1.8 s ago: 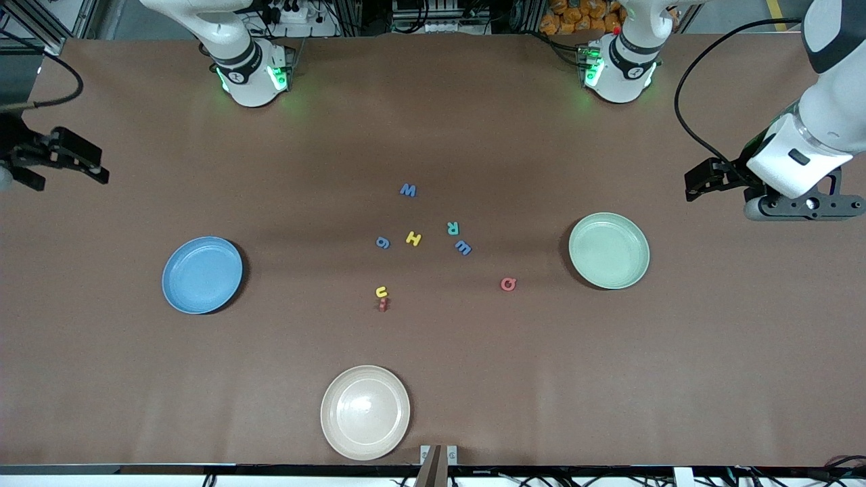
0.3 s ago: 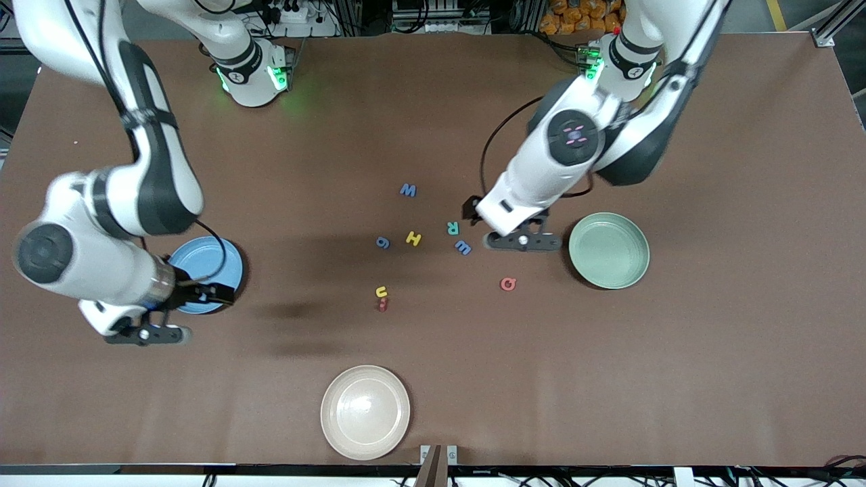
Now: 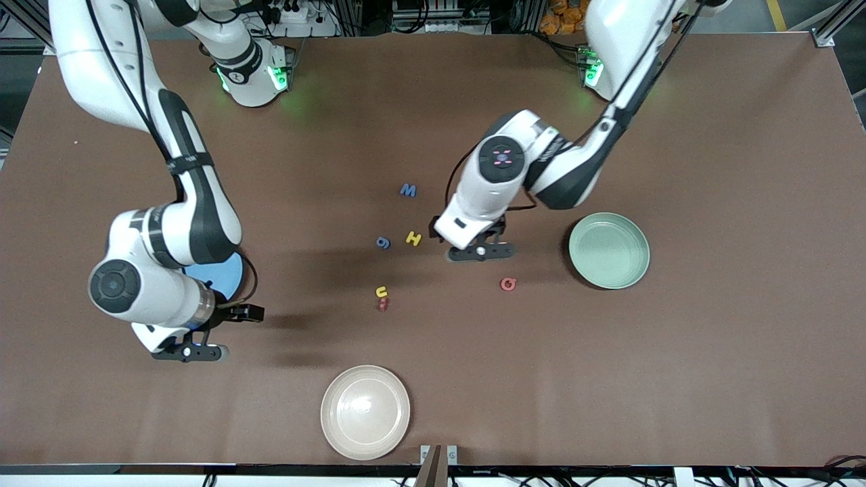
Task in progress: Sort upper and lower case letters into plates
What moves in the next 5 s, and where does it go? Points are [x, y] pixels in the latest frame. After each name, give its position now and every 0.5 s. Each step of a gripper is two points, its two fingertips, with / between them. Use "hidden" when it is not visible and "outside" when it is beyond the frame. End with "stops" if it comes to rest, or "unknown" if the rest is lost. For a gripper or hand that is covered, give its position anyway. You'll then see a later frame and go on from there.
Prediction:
yellow letter H: [413, 239] hidden hidden hidden hidden hidden hidden hidden hidden hidden [612, 252]
robot's left gripper: [440, 239]/[480, 237] [396, 243]/[430, 255] [390, 237]/[421, 254] [405, 232]/[433, 248] [405, 231]/[433, 248] [405, 234]/[424, 245] [405, 235]/[417, 241] [415, 243]/[425, 248] [497, 257]/[509, 263] [603, 264]/[615, 271] [618, 247]/[629, 253]
robot's right gripper: [218, 317]/[258, 318] [234, 319]/[272, 323] [213, 318]/[248, 327] [213, 317]/[247, 326] [215, 317]/[249, 326] [227, 325]/[262, 333] [258, 333]/[294, 337] [278, 332]/[315, 335] [335, 316]/[371, 318] [351, 310]/[387, 311] [359, 303]/[394, 306]

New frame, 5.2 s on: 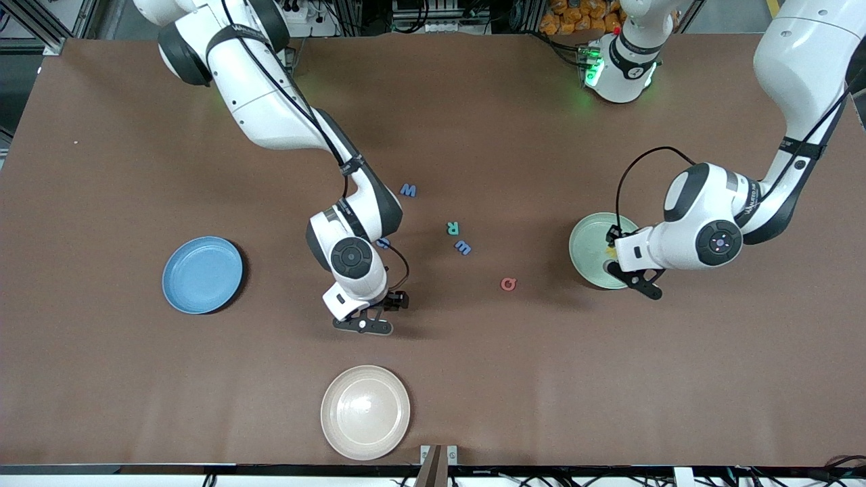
robot's left gripper: [611, 244]/[624, 252] [574, 241]/[602, 259] [510, 259]/[538, 286] [495, 268]/[521, 293] [501, 273]/[526, 297] [495, 276]/[518, 297] [498, 280]/[517, 296] [499, 280]/[517, 296] [502, 284]/[516, 295] [507, 285]/[518, 293] [544, 276]/[556, 284]
robot's right gripper: [360, 302]/[395, 306] [366, 302]/[393, 306] [381, 304]/[385, 305] [344, 313]/[349, 313] [256, 297]/[261, 297] [193, 269]/[198, 268] [183, 270]/[209, 268] [229, 288]/[268, 281] [303, 288]/[339, 275] [344, 284]/[377, 270] [360, 296]/[393, 283]

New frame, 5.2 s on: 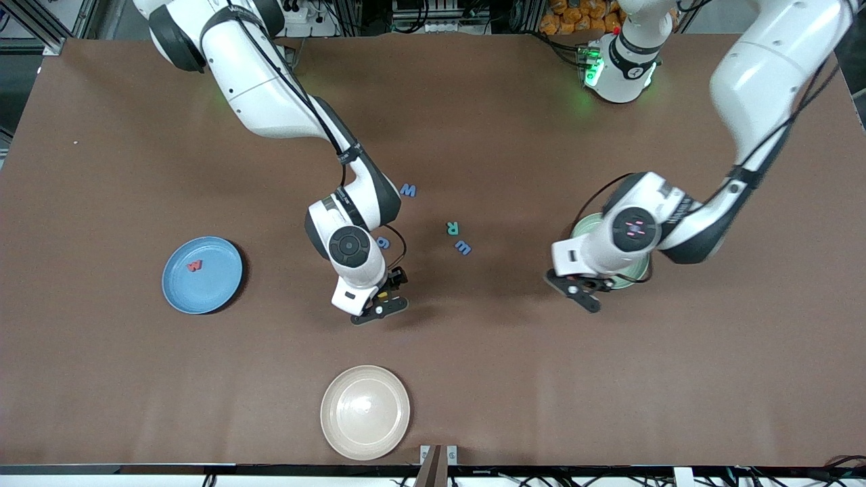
yellow lowercase u: [382, 292] [382, 292] [382, 292] [382, 292] [356, 302] [317, 316] [227, 299] hidden hidden [221, 284] hidden
robot's left gripper: [571, 273]/[583, 282] [604, 259]/[622, 274] [548, 247]/[578, 267] [484, 243]/[518, 259] [444, 232]/[478, 232] [434, 234]/[464, 226] [441, 237]/[465, 231] [435, 231]/[458, 226] [439, 231]/[454, 229] [443, 234]/[453, 232] [458, 245]/[469, 244]
robot's right gripper: [361, 298]/[395, 286] [362, 298]/[396, 287] [361, 297]/[395, 286] [369, 294]/[387, 289] [372, 294]/[382, 291] [312, 311]/[323, 310] [222, 296]/[233, 295] [209, 276]/[219, 275] [185, 275]/[209, 274] [183, 281]/[221, 277] [246, 274]/[282, 271]

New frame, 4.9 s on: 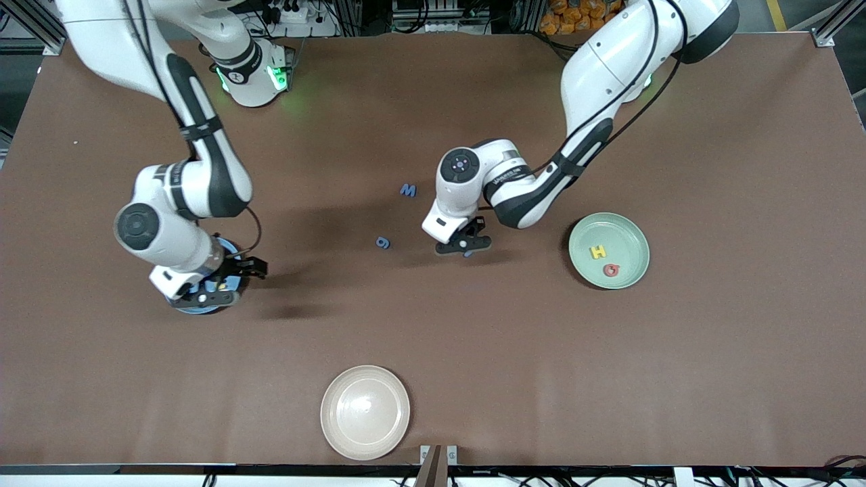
robot's left gripper: [450, 241]/[460, 240] [493, 246]/[504, 245] [565, 252]/[576, 253] [613, 242]/[625, 244] [597, 238]/[626, 244] [549, 240]/[586, 249] [512, 246]/[549, 251] [501, 253]/[539, 257] [492, 251]/[530, 256] [467, 239]/[504, 242] [415, 209]/[453, 207]
robot's right gripper: [227, 278]/[264, 275] [279, 266]/[316, 260] [335, 246]/[369, 233] [365, 245]/[394, 227] [370, 249]/[396, 229] [369, 250]/[394, 228] [366, 252]/[391, 230] [371, 249]/[380, 242] [364, 254]/[374, 247] [277, 271]/[290, 266] [217, 269]/[230, 267]

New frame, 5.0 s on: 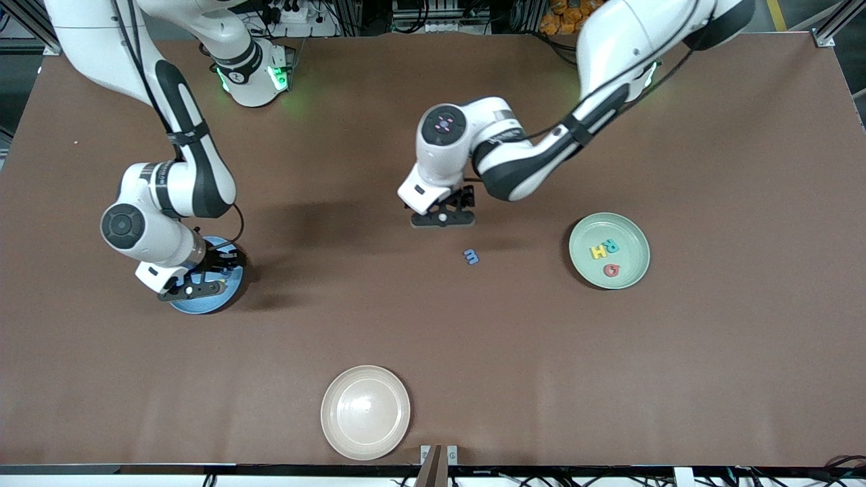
robot's left gripper: [419, 211]/[456, 210] [387, 196]/[422, 194] [385, 197]/[419, 199] [389, 196]/[422, 199] [392, 191]/[424, 194] [395, 189]/[424, 193] [398, 189]/[419, 192] [401, 190]/[414, 192] [427, 215]/[442, 217] [517, 245]/[533, 246] [597, 249]/[613, 251]
robot's right gripper: [220, 269]/[233, 267] [187, 267]/[203, 266] [171, 267]/[207, 264] [170, 267]/[205, 264] [170, 267]/[205, 265] [170, 267]/[206, 265] [170, 267]/[206, 265] [171, 268]/[206, 265] [173, 269]/[208, 266] [209, 279]/[245, 276] [296, 283]/[334, 277]

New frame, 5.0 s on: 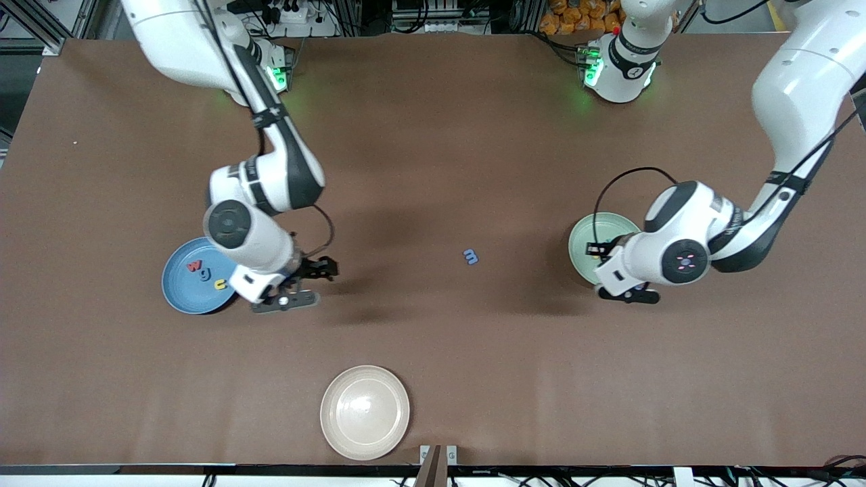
robot's left gripper: [593, 250]/[609, 252] [597, 242]/[625, 244] [603, 248]/[640, 251] [630, 261]/[671, 265] [673, 252]/[718, 257] [679, 251]/[726, 257] [671, 250]/[718, 257] [669, 256]/[718, 265] [677, 253]/[729, 259] [688, 246]/[743, 252] [691, 235]/[748, 239]
robot's right gripper: [289, 284]/[327, 277] [380, 267]/[416, 263] [435, 254]/[470, 250] [449, 253]/[483, 246] [452, 259]/[484, 249] [452, 261]/[484, 251] [451, 259]/[483, 250] [461, 259]/[479, 254] [462, 265]/[472, 262] [394, 302]/[405, 300] [271, 306]/[282, 305]

